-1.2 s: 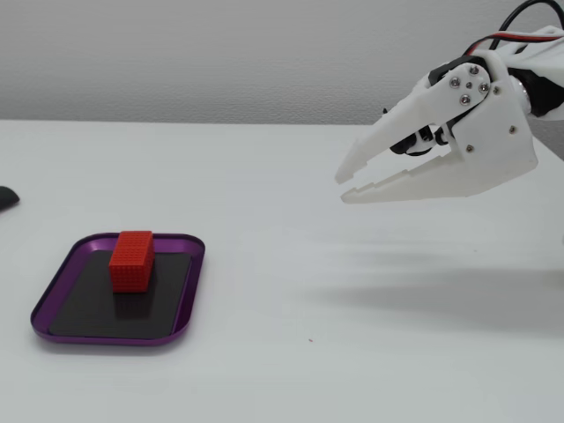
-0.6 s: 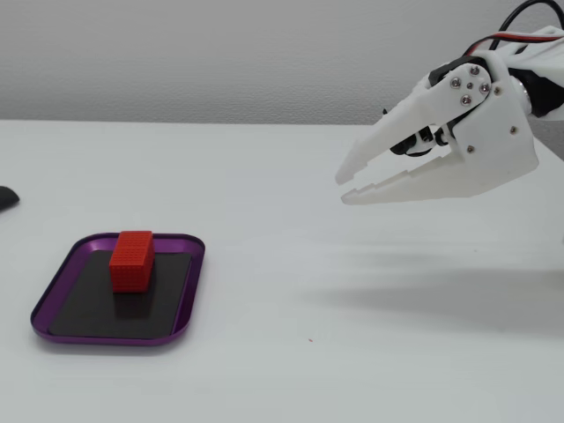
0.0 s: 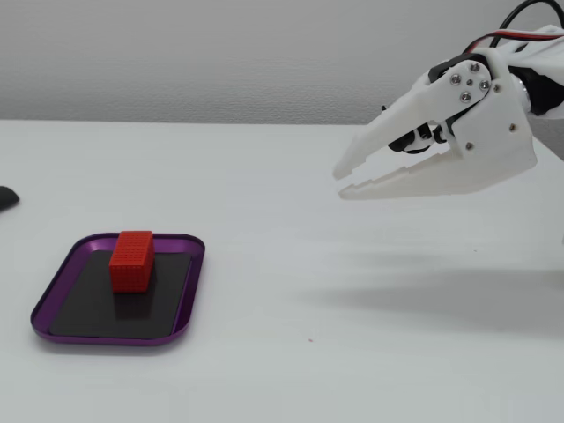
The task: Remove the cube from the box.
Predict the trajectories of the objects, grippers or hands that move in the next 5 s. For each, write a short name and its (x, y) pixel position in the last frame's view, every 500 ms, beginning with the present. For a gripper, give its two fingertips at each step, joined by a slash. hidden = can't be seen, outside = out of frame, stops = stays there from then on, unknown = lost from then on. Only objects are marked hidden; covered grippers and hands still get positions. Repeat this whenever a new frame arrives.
red block: (132, 262) (132, 262) (132, 262) (132, 262) (132, 262) (141, 259) (143, 207) (140, 121) (219, 173) (290, 261) (302, 288)
white robot gripper: (336, 177)/(340, 195) (331, 112)/(334, 131) (248, 156)/(258, 172) (120, 197)/(194, 234) (86, 238)/(179, 274) (106, 260)/(165, 282) (115, 216)/(156, 233) (111, 131)/(151, 152) (191, 183)/(232, 202) (263, 271)/(306, 286) (271, 290)/(323, 310)

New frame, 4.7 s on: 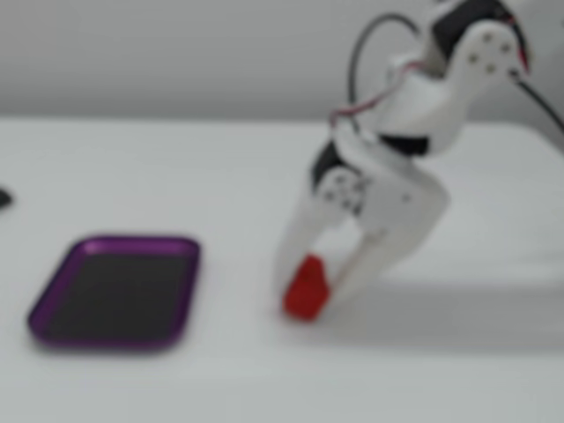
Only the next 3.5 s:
red block: (307, 288) (299, 287) (284, 286) stops
white robot gripper: (279, 297)/(323, 311) (265, 286)/(323, 308) (205, 160)/(287, 219) (263, 87)/(312, 176) (301, 73)/(335, 171) (312, 126)/(347, 201) (326, 154)/(348, 203) (340, 181)/(348, 204)

